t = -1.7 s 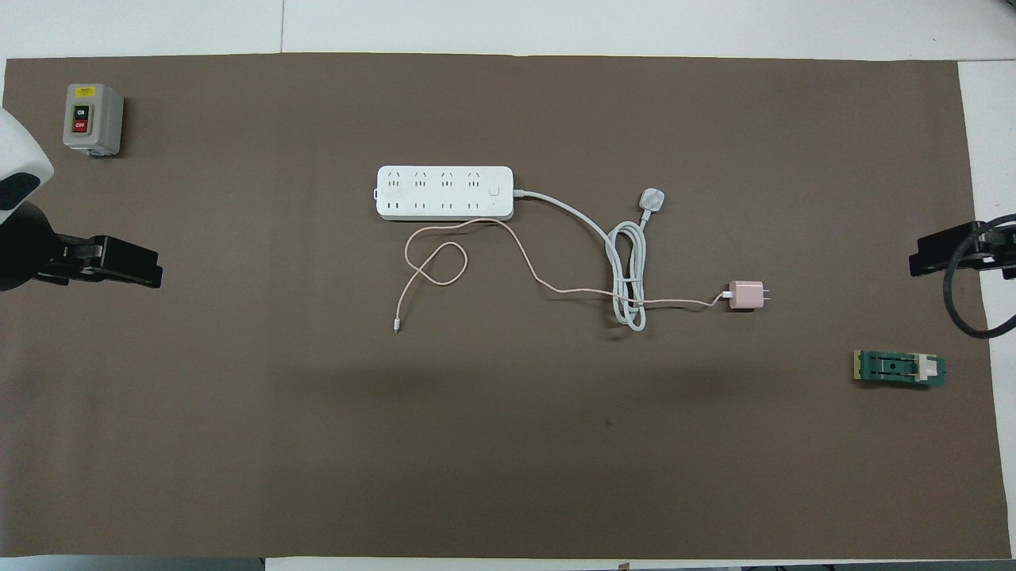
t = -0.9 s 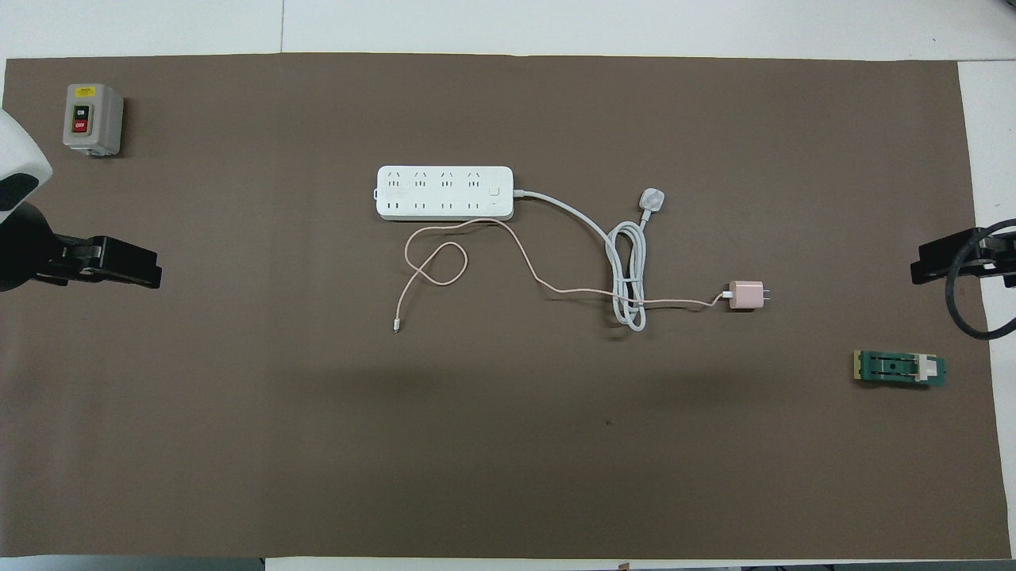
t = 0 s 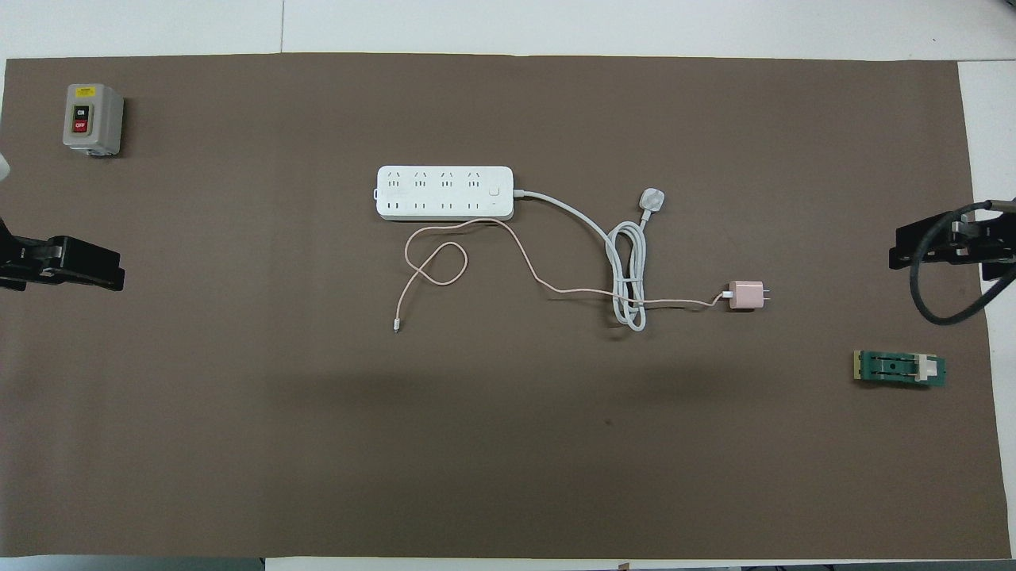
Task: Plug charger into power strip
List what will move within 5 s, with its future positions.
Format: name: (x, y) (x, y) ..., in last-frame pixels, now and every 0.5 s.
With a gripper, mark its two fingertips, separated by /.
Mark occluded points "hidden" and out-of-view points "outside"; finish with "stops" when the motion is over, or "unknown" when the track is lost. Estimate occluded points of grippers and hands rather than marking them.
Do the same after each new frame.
robot's left gripper: (114, 280)/(22, 281) (133, 272)/(45, 277) (197, 244)/(126, 253) (248, 174)/(218, 206) (301, 142)/(306, 179) (319, 179)/(334, 205) (349, 235)/(364, 250) (363, 259)/(377, 273) (399, 256)/(411, 271) (424, 248)/(433, 269) (433, 244)/(441, 268)
robot's right gripper: (987, 268)/(898, 259) (925, 293)/(860, 238) (851, 287)/(826, 222) (799, 292)/(788, 231) (774, 311)/(758, 253) (776, 325)/(761, 270) (775, 331)/(759, 278) (774, 332)/(759, 279) (772, 329)/(758, 276) (760, 328)/(747, 275) (760, 327)/(747, 274)

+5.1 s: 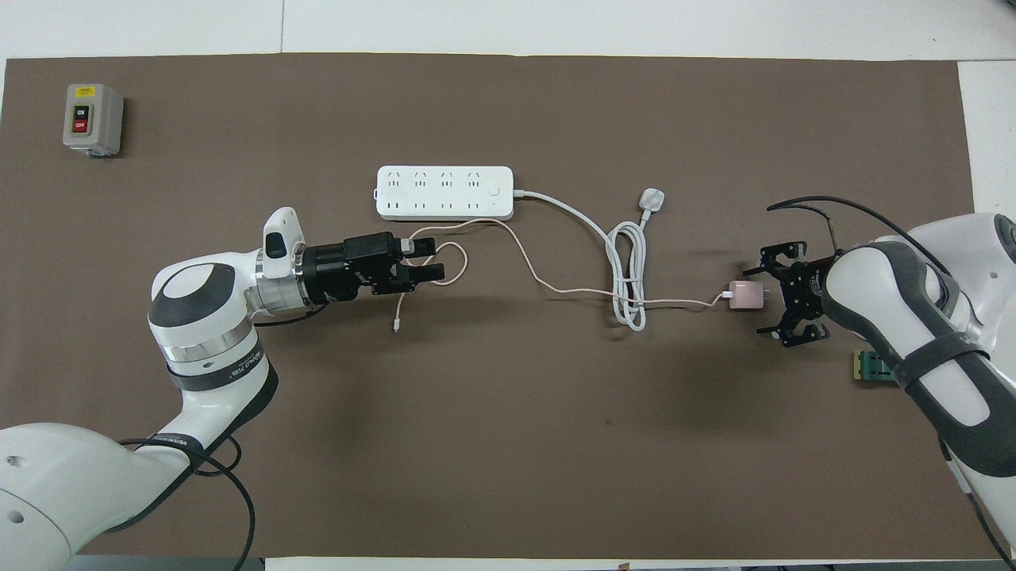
pink charger with cable: (746, 295) (723, 281) (698, 267) (642, 259) (578, 267) (525, 269) (498, 254) (493, 243) stops
robot's left gripper: (432, 244)/(441, 267) (434, 245)/(443, 265) (436, 247)/(446, 266) (437, 247)/(447, 265) (438, 247)/(447, 264) (436, 247)/(445, 262) (433, 242)/(440, 257) (442, 244)/(447, 258) (450, 245)/(454, 258) (455, 233)/(458, 246) (469, 224)/(471, 238)
robot's right gripper: (759, 327)/(747, 275) (752, 312)/(745, 285) (706, 283)/(702, 254) (649, 273)/(646, 243) (586, 283)/(584, 252) (525, 298)/(524, 265) (509, 271)/(507, 240) (503, 259)/(502, 228) stops

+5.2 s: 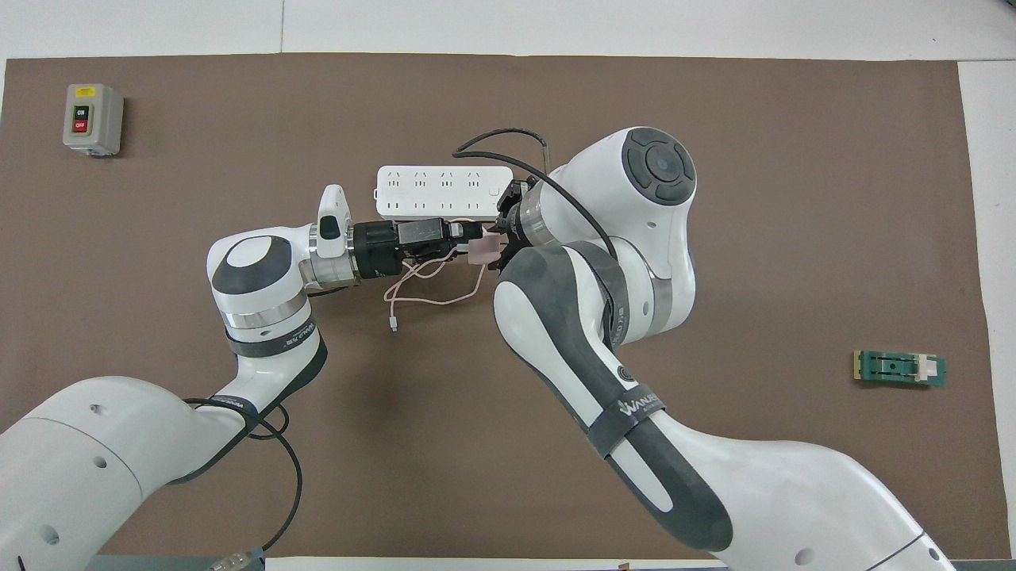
pink charger with cable: (484, 247) (486, 247) (487, 246) (487, 246) (487, 246) (487, 246) (485, 244) (474, 233) (439, 225) (335, 236) (221, 257)
robot's left gripper: (479, 227)/(480, 241) (482, 227)/(482, 241) (471, 228)/(474, 243) (473, 235)/(477, 249) (474, 236)/(478, 250) (483, 241)/(484, 247) (483, 241)/(483, 245) (470, 229)/(472, 233) (459, 213)/(459, 219) (378, 215)/(372, 225) (201, 249)/(185, 261)
robot's right gripper: (495, 264)/(494, 233) (496, 263)/(496, 233) (497, 263)/(497, 232) (498, 263)/(498, 232) (498, 263)/(498, 233) (498, 263)/(498, 232) (497, 262)/(497, 231) (515, 269)/(516, 208) (565, 255)/(557, 192) (711, 267)/(668, 211) (859, 265)/(787, 237)

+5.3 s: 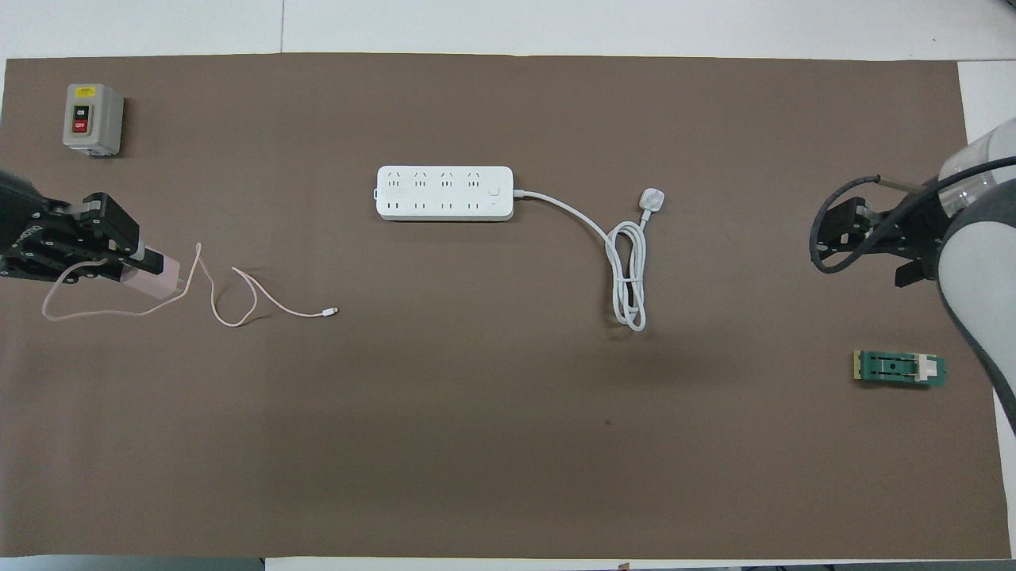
pink charger with cable: (151, 274) (94, 290) (36, 296) (44, 274) (81, 228) (244, 181) (329, 168) (372, 185) (376, 195) (380, 207) (386, 202)
robot's left gripper: (157, 265)/(136, 275) (115, 280)/(91, 289) (38, 288)/(9, 299) (36, 280)/(11, 301) (80, 210)/(67, 236) (242, 167)/(239, 190) (332, 156)/(330, 177) (368, 171)/(367, 191) (373, 182)/(373, 201) (374, 196)/(374, 216) (381, 190)/(381, 209)
robot's right gripper: (896, 276)/(817, 253) (962, 275)/(876, 262) (968, 277)/(882, 263) (979, 290)/(892, 275) stops

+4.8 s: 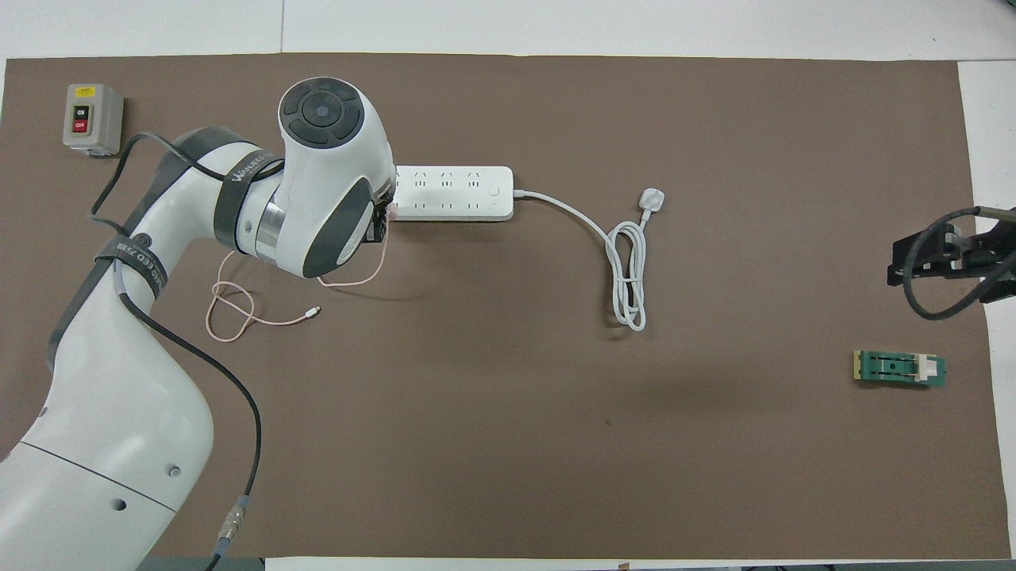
robot's left gripper: (380, 197)/(380, 216) (383, 188)/(384, 207) (387, 189)/(388, 208) (389, 191)/(389, 210) (390, 192)/(390, 210) (391, 191)/(390, 210) (375, 158)/(369, 205) (295, 116)/(277, 184) (47, 126)/outside outside (23, 233)/outside

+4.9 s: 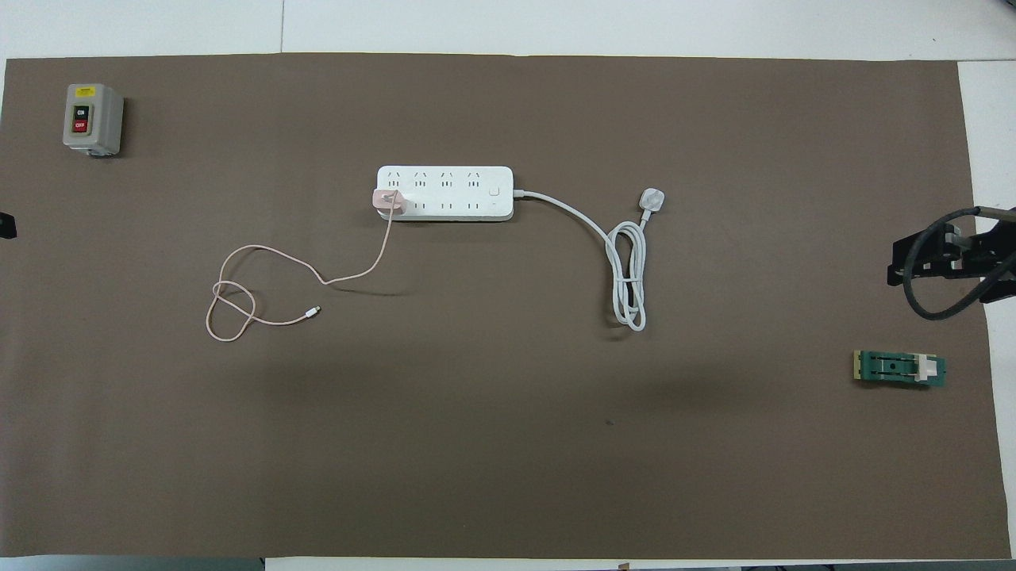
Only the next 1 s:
robot's left gripper: (2, 228)/outside (135, 255)/(48, 265) (157, 254)/(72, 254)

